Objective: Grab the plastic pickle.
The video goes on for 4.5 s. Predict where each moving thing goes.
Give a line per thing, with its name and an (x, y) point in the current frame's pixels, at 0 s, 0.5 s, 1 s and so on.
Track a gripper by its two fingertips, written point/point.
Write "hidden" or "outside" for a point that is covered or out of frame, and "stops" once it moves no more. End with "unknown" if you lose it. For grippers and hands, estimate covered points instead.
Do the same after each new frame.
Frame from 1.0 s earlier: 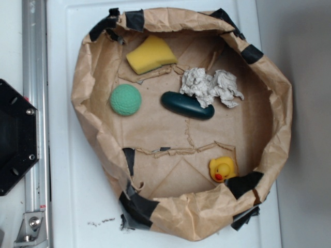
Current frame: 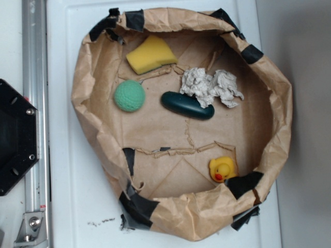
dark green plastic pickle: (187, 105) (187, 105) (187, 105) (187, 105) (187, 105) (187, 105) hidden hidden (195, 110) (164, 102)
crumpled white paper: (211, 87) (211, 87) (211, 87) (211, 87) (211, 87) (211, 87) (218, 86) (224, 85) (220, 93) (220, 93)
black robot gripper: outside outside (124, 59)/(113, 103) (169, 64)/(159, 105) (190, 75)/(180, 111) (195, 81)/(184, 112) (204, 86)/(195, 114) (203, 93)/(197, 113) (193, 97)/(188, 118) (163, 89)/(158, 112)

